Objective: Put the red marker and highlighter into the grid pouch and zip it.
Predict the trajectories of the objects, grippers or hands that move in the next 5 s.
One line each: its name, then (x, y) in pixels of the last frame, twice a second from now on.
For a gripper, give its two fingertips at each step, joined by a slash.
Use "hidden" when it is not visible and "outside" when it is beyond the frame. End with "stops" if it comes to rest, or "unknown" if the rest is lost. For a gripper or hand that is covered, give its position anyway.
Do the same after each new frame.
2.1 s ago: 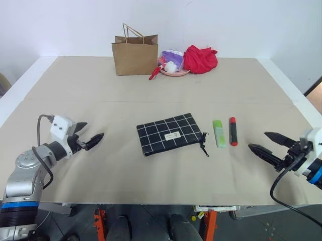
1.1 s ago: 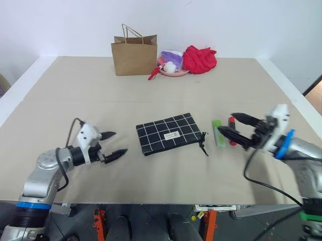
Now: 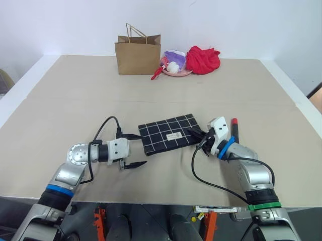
left gripper: (142, 137)/(147, 162) (150, 132)/(154, 157) (158, 143)/(158, 145) (156, 148)/(156, 150) (151, 141)/(151, 143) (153, 139)/(152, 142) (153, 140)/(152, 142) (154, 141)/(153, 143) (158, 141)/(157, 144) (158, 140)/(158, 143) (154, 138)/(154, 140)
right gripper: (187, 130)/(191, 128) (186, 127)/(190, 126) (187, 134)/(190, 132) (193, 125)/(201, 120) (199, 142)/(217, 129) (189, 148)/(204, 132) (189, 138)/(193, 134) (174, 137)/(176, 135) (157, 140)/(161, 137) (168, 136)/(180, 128) (212, 123)/(231, 119)

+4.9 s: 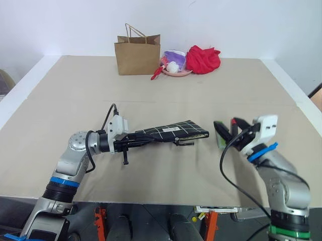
black grid pouch: (172, 133) (171, 134) (173, 134) (173, 134) (173, 134) (173, 135) (174, 135) (176, 136) (180, 140) stops
green highlighter: (219, 134) (219, 134) (219, 134) (216, 134) (214, 125) (214, 126) (210, 150) (211, 150) (204, 149) (192, 147) (185, 143)
left gripper: (154, 138)/(154, 140) (154, 138)/(153, 140) (154, 138)/(154, 140) (154, 138)/(154, 140) (154, 138)/(154, 140) (154, 138)/(153, 140) (155, 138)/(154, 140) (157, 140)/(157, 143) (161, 143)/(160, 145) (163, 144)/(163, 146) (163, 144)/(163, 146)
right gripper: (214, 122)/(233, 117) (206, 130)/(225, 126) (206, 136)/(225, 133) (205, 140)/(222, 137) (212, 133)/(222, 131) (215, 135)/(223, 129) (217, 159)/(220, 149) (218, 158)/(220, 148) (210, 156)/(214, 146) (197, 155)/(203, 143) (224, 151)/(228, 135)

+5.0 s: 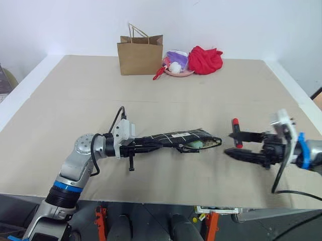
red and black marker: (236, 133) (236, 133) (231, 131) (225, 129) (212, 151) (215, 154) (194, 144) (179, 139) hidden hidden hidden
left gripper: (163, 144)/(163, 146) (163, 144)/(163, 146) (162, 143)/(162, 146) (162, 143)/(161, 145) (163, 143)/(162, 145) (163, 143)/(162, 145) (164, 143)/(164, 145) (162, 140)/(161, 143) (162, 134)/(162, 137) stops
right gripper: (224, 151)/(228, 135) (225, 134)/(245, 132) (225, 137)/(239, 134) (226, 138)/(232, 133) (221, 160)/(225, 151) (224, 162)/(227, 154) (203, 150)/(206, 141) (207, 165)/(208, 143) (189, 165)/(191, 139) (186, 156)/(188, 140) (183, 148)/(184, 141)

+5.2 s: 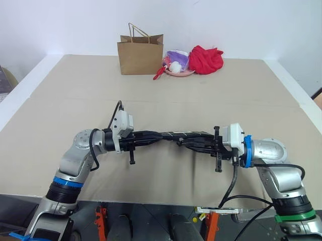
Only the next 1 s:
left gripper: (163, 135)/(163, 138) (160, 137)/(160, 141) (157, 140)/(158, 146)
right gripper: (182, 144)/(183, 142) (202, 144)/(203, 141) (227, 144)/(228, 141)

